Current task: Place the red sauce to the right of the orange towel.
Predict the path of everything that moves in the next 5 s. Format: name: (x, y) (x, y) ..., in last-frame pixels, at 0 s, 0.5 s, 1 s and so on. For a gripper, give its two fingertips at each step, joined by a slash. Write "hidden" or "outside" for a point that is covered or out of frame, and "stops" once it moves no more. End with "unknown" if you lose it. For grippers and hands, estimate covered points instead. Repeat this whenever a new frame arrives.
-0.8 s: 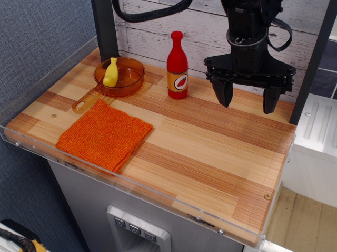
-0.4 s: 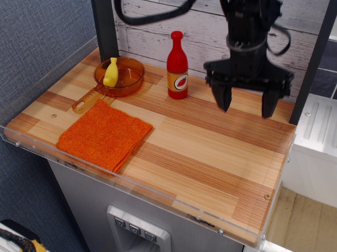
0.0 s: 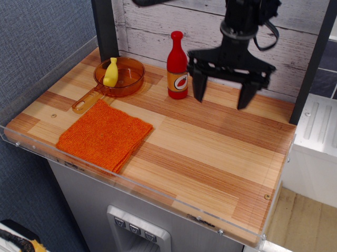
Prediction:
red sauce bottle: (177, 69) (177, 69) (177, 69) (177, 69) (177, 69) (173, 72) (176, 76) (188, 92) (196, 124) (202, 160) (202, 169)
black robot gripper: (200, 102)/(240, 109) (176, 82)/(215, 87) (161, 67)/(198, 70) (159, 60)/(192, 63) (157, 52)/(185, 55) (164, 60)/(182, 61) (168, 64)/(185, 64) (178, 79)/(197, 78) (185, 111)/(206, 109) (192, 146)/(213, 148) (191, 156)/(213, 159)

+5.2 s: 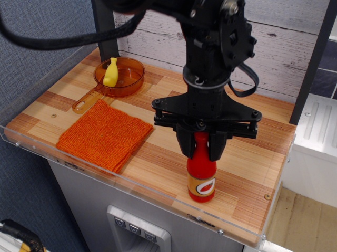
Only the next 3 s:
red sauce bottle: (202, 170) (196, 171) (192, 171) (189, 172) stops
black robot gripper: (191, 158)/(213, 161) (186, 159)/(216, 161) (176, 150)/(214, 153) (166, 141)/(213, 145) (168, 113)/(214, 115) (173, 81)/(215, 80) (175, 61)/(215, 59)

